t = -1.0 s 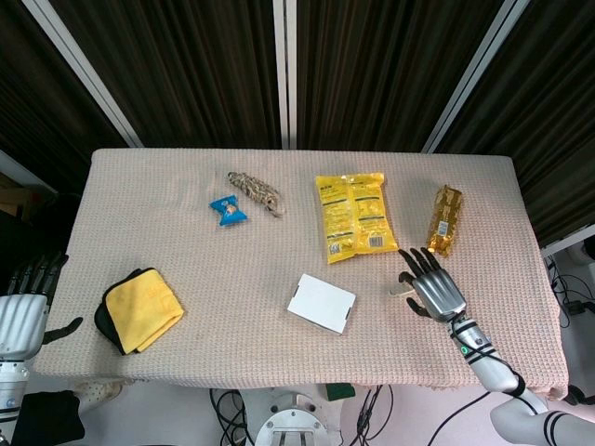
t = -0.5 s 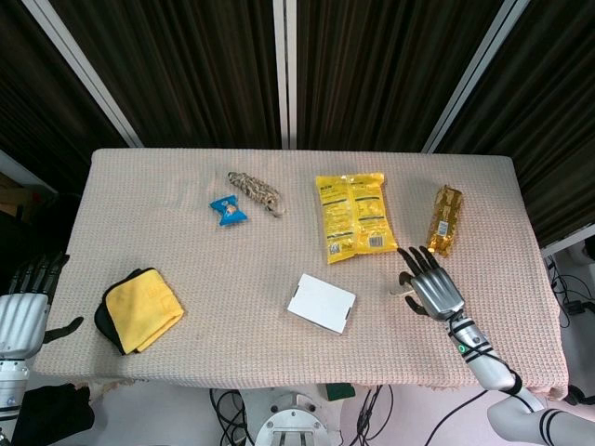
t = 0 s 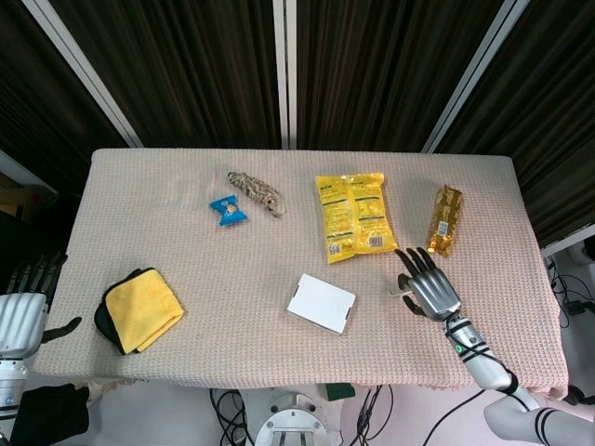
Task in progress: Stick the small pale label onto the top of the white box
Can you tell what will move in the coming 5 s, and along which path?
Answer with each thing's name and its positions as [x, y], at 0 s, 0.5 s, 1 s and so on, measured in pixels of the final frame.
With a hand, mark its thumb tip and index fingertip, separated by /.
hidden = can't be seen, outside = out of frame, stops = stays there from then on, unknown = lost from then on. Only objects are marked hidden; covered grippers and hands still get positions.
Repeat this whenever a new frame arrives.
small pale label: [403, 292] [403, 293] [403, 293] [402, 289] [359, 291] [334, 295] [322, 299] [323, 298] [324, 300] [325, 305] [324, 307]
right robot hand: [404, 296]/[402, 288] [403, 295]/[403, 290] [403, 295]/[403, 290] [399, 292]/[398, 287] [359, 293]/[357, 288] [336, 297]/[334, 293] [326, 298]/[324, 295] [330, 298]/[327, 294] [335, 301]/[330, 295] [334, 309]/[329, 301] [334, 307]/[325, 304]

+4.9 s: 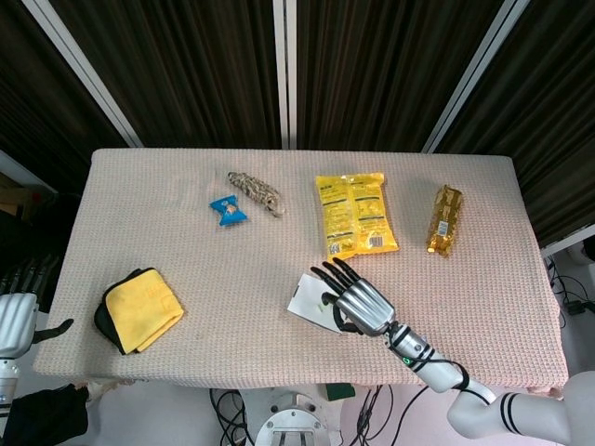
right robot hand: [335, 307]/[325, 303] [331, 310]/[323, 308] [326, 311]/[318, 310] [326, 311]/[317, 310] [323, 310]/[314, 308] [323, 310]/[313, 308] [325, 310]/[314, 307] [327, 313]/[315, 311] [328, 315]/[317, 313] [330, 314]/[319, 310] [332, 311]/[322, 308]

